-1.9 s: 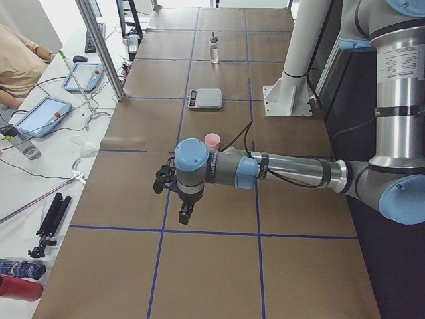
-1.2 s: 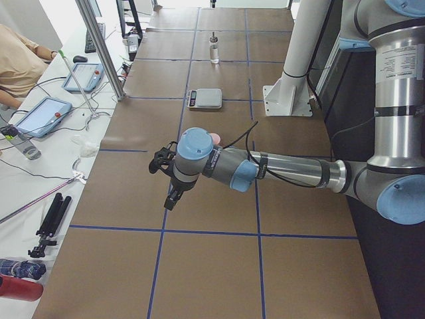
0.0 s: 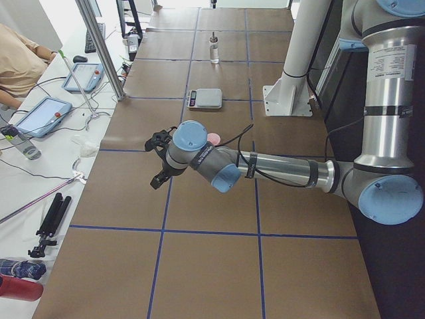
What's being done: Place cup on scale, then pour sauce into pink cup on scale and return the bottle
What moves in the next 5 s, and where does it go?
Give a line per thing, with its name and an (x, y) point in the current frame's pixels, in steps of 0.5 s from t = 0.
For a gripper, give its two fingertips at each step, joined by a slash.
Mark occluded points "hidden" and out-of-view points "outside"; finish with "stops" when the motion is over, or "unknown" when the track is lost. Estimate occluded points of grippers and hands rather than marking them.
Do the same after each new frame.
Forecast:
pink cup: (212, 143) (212, 143) (212, 143) hidden hidden hidden hidden (212, 142) (212, 141) (212, 141) (210, 124)
robot's left gripper: (158, 185)/(176, 170) (165, 193)/(181, 176) (170, 187)/(182, 168) (177, 174)/(187, 156) (178, 171)/(188, 154) (185, 165)/(193, 147) (210, 149)/(212, 134) (215, 147)/(215, 135) (214, 151)/(214, 142) (214, 146)/(214, 146) (210, 132)/(210, 132)

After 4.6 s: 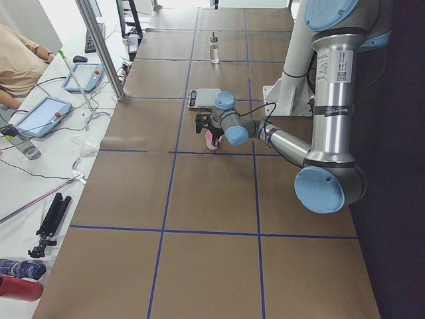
pink cup: (212, 140) (209, 117) (205, 93) (204, 87) (206, 89) (207, 91) hidden hidden hidden hidden (207, 92)
robot's left gripper: (214, 144)/(214, 144) (208, 122)/(208, 122) (206, 94)/(206, 94) (204, 87)/(204, 87) (207, 91)/(207, 91) (208, 92)/(208, 91) (207, 96)/(207, 91) (201, 94)/(206, 83) (194, 117)/(202, 104) (173, 171)/(183, 155) (177, 222)/(189, 201)
robot's right gripper: (217, 11)/(215, 8) (217, 12)/(216, 8) (217, 12)/(216, 8) (218, 12)/(216, 8) (218, 12)/(216, 8) (218, 12)/(216, 8) (218, 12)/(217, 8) (217, 11)/(216, 8) (210, 7)/(209, 4) (209, 3)/(208, 0) (208, 4)/(207, 4)

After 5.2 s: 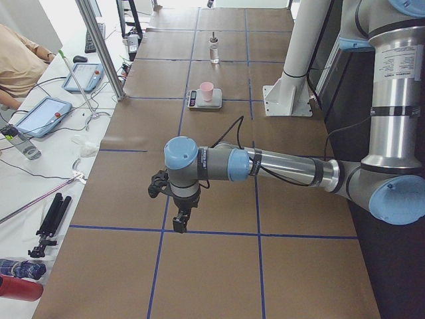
robot's right gripper: (209, 10)/(208, 9) (212, 32)/(211, 28) (216, 39)/(215, 33) (216, 41)/(215, 34) (216, 46)/(215, 38) (215, 51)/(215, 43) (214, 54)/(214, 46) (213, 55)/(213, 47) (213, 57)/(213, 49) (212, 56)/(212, 50) (210, 51)/(210, 46)

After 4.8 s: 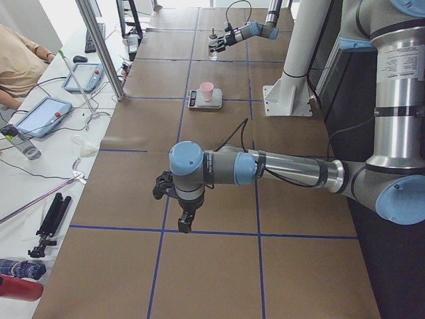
clear glass sauce bottle: (212, 47) (211, 47) (209, 48) (207, 51) (205, 55) (205, 59) (204, 62) (203, 64) stops
robot's right gripper: (211, 53)/(211, 48) (209, 52)/(208, 46) (207, 55)/(205, 48) (205, 56)/(203, 49) (203, 64)/(201, 55) (202, 67)/(201, 57) (202, 70)/(200, 59) (200, 73)/(198, 62) (199, 72)/(197, 62) (198, 70)/(196, 60) (197, 67)/(196, 59)

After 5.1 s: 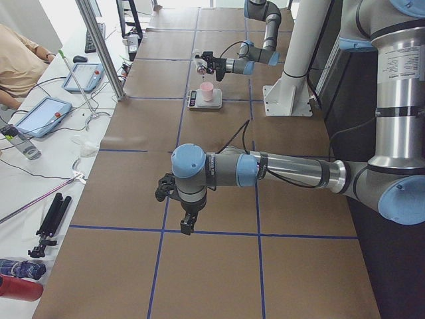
clear glass sauce bottle: (200, 64) (200, 64) (200, 64) (200, 64) (200, 64) (201, 64) (202, 64) (203, 62) (203, 59) (204, 56) (205, 55)
robot's right gripper: (197, 67)/(196, 59) (197, 66)/(196, 58) (197, 66)/(196, 58) (197, 66)/(196, 58) (197, 66)/(196, 58) (197, 65)/(196, 56) (199, 68)/(198, 58) (201, 73)/(199, 62) (204, 70)/(201, 61) (201, 61)/(200, 54) (203, 57)/(202, 51)

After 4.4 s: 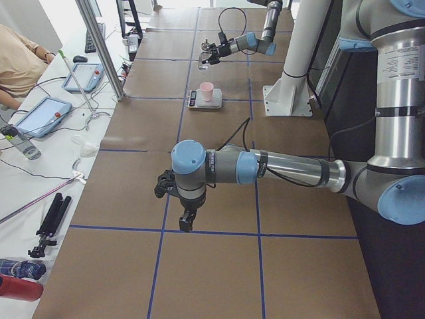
robot's right gripper: (202, 64)/(200, 57) (203, 57)/(202, 51) (203, 58)/(203, 52) (205, 60)/(204, 54) (206, 60)/(205, 55) (206, 59)/(206, 54) (207, 59)/(207, 51) (207, 56)/(206, 49) (207, 50)/(206, 43) (209, 42)/(209, 34) (211, 35)/(211, 27)

